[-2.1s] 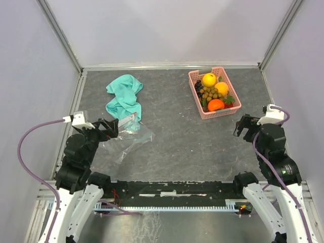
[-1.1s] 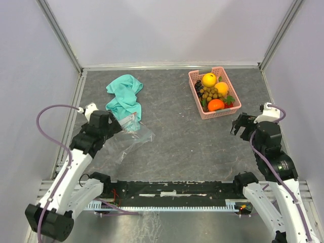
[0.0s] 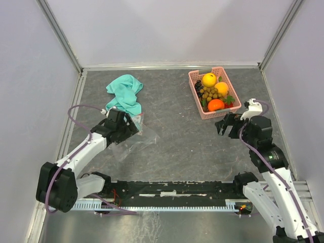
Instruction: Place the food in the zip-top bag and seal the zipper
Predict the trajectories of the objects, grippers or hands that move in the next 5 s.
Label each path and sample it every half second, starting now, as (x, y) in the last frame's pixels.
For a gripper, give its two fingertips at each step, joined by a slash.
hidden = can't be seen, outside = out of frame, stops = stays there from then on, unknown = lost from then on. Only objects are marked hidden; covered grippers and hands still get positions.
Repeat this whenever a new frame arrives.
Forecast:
clear zip-top bag with orange zipper: (132, 138) (136, 139) (137, 139) (138, 138) (147, 135) (161, 129) (169, 125) (177, 126) (181, 133) (193, 134) (194, 140)
robot's left gripper: (125, 138)/(137, 131) (131, 131)/(147, 129) (141, 139)/(157, 146) (148, 141)/(152, 145) (159, 135)/(159, 135) (174, 126)/(174, 126) (170, 117)/(170, 117) (172, 113)/(172, 113) (167, 119)/(170, 119) (150, 123)/(161, 122) (142, 129)/(154, 127)
robot's right gripper: (216, 123)/(232, 123) (209, 126)/(224, 127) (208, 126)/(222, 127) (207, 125)/(221, 127) (207, 122)/(221, 123) (199, 120)/(211, 121) (191, 119)/(199, 116) (180, 122)/(185, 117) (185, 122)/(185, 122) (192, 125)/(192, 125) (177, 132)/(180, 130)

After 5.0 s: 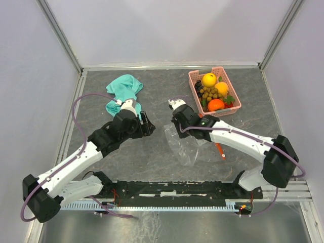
clear zip-top bag with orange zipper: (194, 140) (193, 141) (194, 141) (193, 141) (192, 142) (190, 144) (189, 142) (193, 136) (190, 127) (191, 119) (187, 122)
robot's left gripper: (142, 129)/(154, 127) (147, 130)/(159, 128) (163, 131)/(174, 129) (167, 134)/(178, 132) (165, 134)/(175, 132) (165, 134)/(175, 133) (163, 136)/(172, 135) (162, 135)/(172, 134) (160, 129)/(171, 127) (155, 116)/(166, 113) (160, 107)/(169, 104)
robot's right gripper: (179, 132)/(180, 131) (174, 131)/(184, 126) (198, 124)/(210, 124) (198, 125)/(207, 127) (196, 126)/(201, 127) (196, 133)/(201, 134) (198, 131)/(198, 131) (195, 120)/(195, 120) (187, 115)/(187, 115) (185, 113)/(185, 113) (177, 117)/(177, 117)

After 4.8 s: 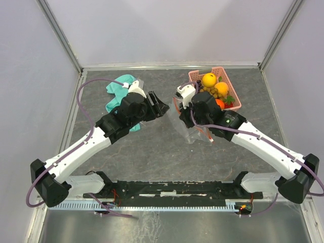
clear zip-top bag with orange zipper: (189, 122) (183, 122) (177, 121) (175, 121) (175, 119) (173, 123) (172, 123) (172, 120) (169, 115) (165, 112) (162, 112)
robot's left gripper: (158, 110)/(168, 106) (163, 105)/(171, 102) (163, 112)/(168, 110) (165, 112)/(165, 112) (161, 113)/(161, 113) (159, 114)/(159, 114) (160, 112)/(160, 112) (160, 112)/(160, 112) (157, 113)/(162, 111) (156, 113)/(163, 111) (160, 114)/(162, 113)
robot's right gripper: (180, 116)/(180, 116) (173, 118)/(173, 118) (169, 118)/(169, 118) (165, 120)/(165, 120) (168, 121)/(175, 115) (168, 121)/(179, 112) (166, 124)/(179, 113) (177, 118)/(187, 111) (179, 114)/(179, 114) (174, 111)/(174, 111) (171, 113)/(171, 113)

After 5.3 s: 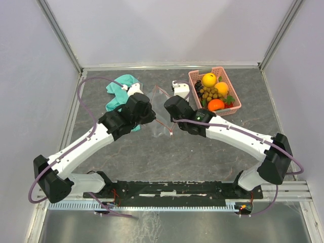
clear zip-top bag with orange zipper: (160, 111) (159, 112) (157, 116) (160, 117) (160, 117) (158, 117) (156, 120) (154, 121) stops
robot's left gripper: (154, 113)/(154, 113) (149, 112)/(149, 112) (155, 113)/(155, 113) (155, 119)/(161, 119) (155, 124)/(163, 124) (145, 120)/(147, 120) (140, 117)/(145, 116) (145, 114)/(149, 114) (145, 115)/(145, 115) (150, 118)/(150, 118) (152, 119)/(152, 119)
robot's right gripper: (175, 111)/(175, 111) (179, 111)/(179, 111) (171, 114)/(174, 114) (172, 113)/(172, 113) (171, 113)/(171, 113) (175, 114)/(175, 114) (173, 117)/(173, 117) (170, 119)/(170, 119) (170, 120)/(170, 120) (164, 121)/(172, 120) (174, 111)/(189, 108)

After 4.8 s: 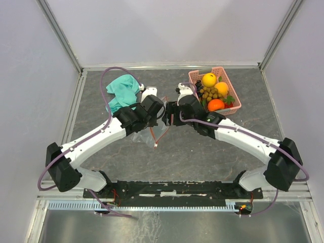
clear zip-top bag with orange zipper: (153, 124) (153, 123) (152, 122) (152, 121) (152, 120) (153, 120) (154, 120) (157, 118) (159, 118) (159, 121) (160, 123)
orange persimmon: (216, 105) hidden (216, 105) (216, 105) (216, 105) (215, 105) (215, 104) (210, 99) (188, 100) (183, 105) (179, 109)
robot's left gripper: (152, 119)/(152, 119) (153, 118)/(153, 118) (152, 117)/(152, 117) (152, 115)/(152, 115) (153, 115)/(153, 115) (153, 116)/(153, 116) (155, 115)/(155, 115) (158, 113)/(158, 113) (160, 113)/(160, 113) (164, 113)/(164, 113) (165, 114)/(165, 114)
robot's right gripper: (163, 118)/(175, 116) (190, 106)/(206, 103) (210, 102)/(227, 101) (209, 106)/(224, 104) (208, 107)/(223, 105) (207, 107)/(223, 106) (208, 106)/(222, 104) (201, 99)/(216, 96) (178, 108)/(189, 96) (169, 118)/(176, 104) (169, 120)/(177, 107)

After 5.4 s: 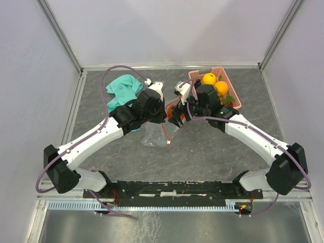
orange persimmon: (176, 112) (176, 116) (175, 120) (175, 121) (171, 126) (158, 131) (151, 130) stops
robot's left gripper: (166, 115)/(166, 115) (165, 116)/(165, 116) (169, 116)/(169, 116) (170, 118)/(170, 118) (173, 121)/(173, 121) (167, 120)/(167, 120) (162, 118)/(162, 118) (159, 115)/(159, 115) (158, 113)/(158, 113) (160, 115)/(160, 115) (162, 114)/(162, 114)
robot's right gripper: (169, 120)/(178, 107) (169, 120)/(178, 108) (169, 128)/(177, 116) (167, 127)/(176, 114) (165, 127)/(174, 114) (165, 124)/(174, 109) (176, 117)/(188, 104) (201, 92)/(219, 89) (217, 83)/(232, 87) (216, 80)/(228, 85) (215, 82)/(226, 90)

